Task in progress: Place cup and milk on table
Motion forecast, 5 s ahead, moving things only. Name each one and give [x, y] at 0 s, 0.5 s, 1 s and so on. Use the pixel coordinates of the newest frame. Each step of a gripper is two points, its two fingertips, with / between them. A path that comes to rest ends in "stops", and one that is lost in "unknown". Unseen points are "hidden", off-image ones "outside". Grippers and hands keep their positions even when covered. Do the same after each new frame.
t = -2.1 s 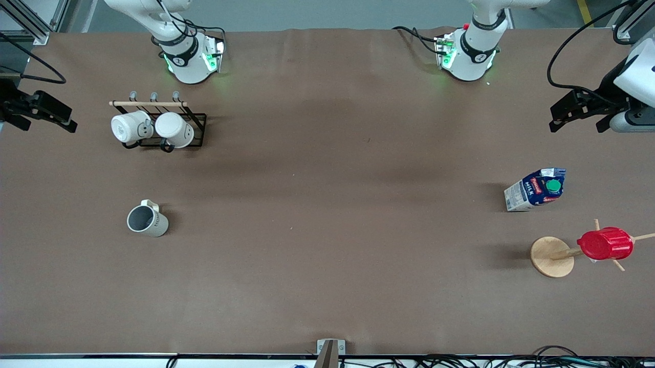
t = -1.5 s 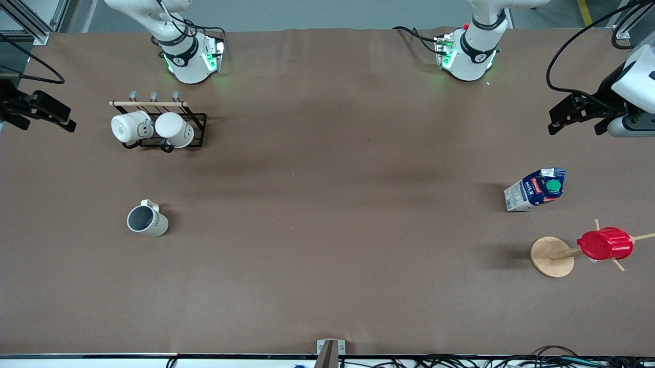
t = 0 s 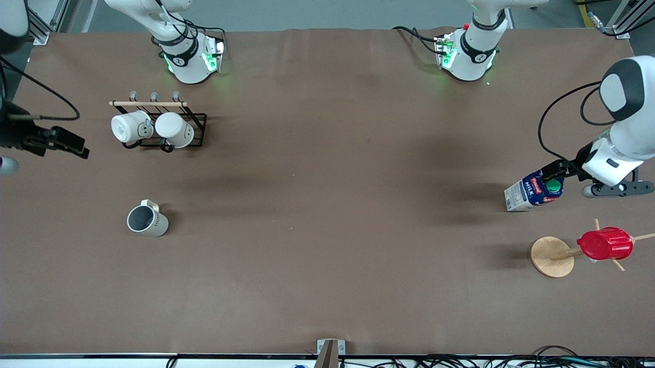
grey mug: [147, 219] [147, 219] [147, 219] [147, 219] [148, 218] [147, 216] [157, 212] [209, 205] [261, 198] [302, 193] [316, 192]
blue and white milk carton: [534, 190] [534, 190] [534, 190] [534, 190] [534, 190] [536, 189] [542, 187] [546, 188] [546, 187] [533, 187] [486, 188]
robot's left gripper: [545, 180]/[579, 178] [543, 187]/[575, 185] [539, 193]/[571, 190] [536, 192]/[567, 189] [537, 189]/[565, 187] [546, 188]/[559, 187] [555, 184]/[568, 183] [558, 187]/[572, 186] [559, 184]/[574, 185] [557, 186]/[572, 186] [508, 191]/[523, 193]
robot's right gripper: [46, 152]/[86, 154] [86, 197]/[120, 195] [98, 222]/[129, 216] [113, 227]/[142, 220] [131, 225]/[142, 222] [134, 222]/[136, 222] [142, 215]/[144, 215] [195, 211]/[196, 210] [256, 198]/[258, 197] [300, 194]/[301, 194] [325, 189]/[326, 190]

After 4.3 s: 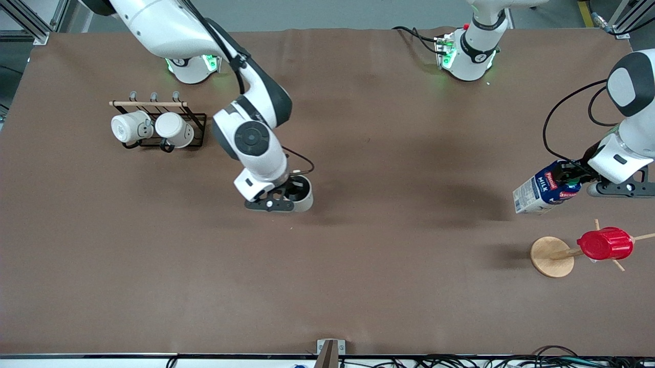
grey mug: [298, 193] [312, 193] [326, 192] [340, 191] stops
blue and white milk carton: [547, 187] [500, 188] [454, 189] [408, 190] [384, 186] [381, 185] hidden [374, 184] stops
robot's left gripper: [559, 184]/[573, 184] [529, 189]/[544, 191] [466, 189]/[480, 193] [415, 185]/[428, 188] [385, 183]/[398, 184] [382, 183]/[395, 183] [376, 180]/[389, 181] [372, 180]/[384, 181] [369, 181]/[382, 181] [370, 181]/[382, 181] [357, 179]/[387, 179]
robot's right gripper: [286, 194]/[288, 194] [319, 192]/[320, 192] [326, 187]/[333, 188] [301, 190]/[328, 196] [186, 169]/[221, 181] [81, 148]/[122, 155] [20, 133]/[66, 134] [25, 132]/[71, 133] [35, 132]/[79, 131] stops

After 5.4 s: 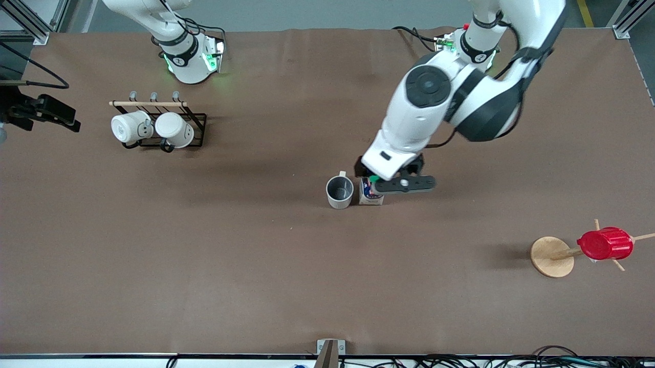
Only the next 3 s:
robot's left gripper: [366, 180]/[400, 177] [451, 185]/[489, 182] [538, 160]/[581, 162] [560, 143]/[603, 145] [560, 144]/[602, 145] [567, 142]/[610, 142] [569, 142]/[612, 142]

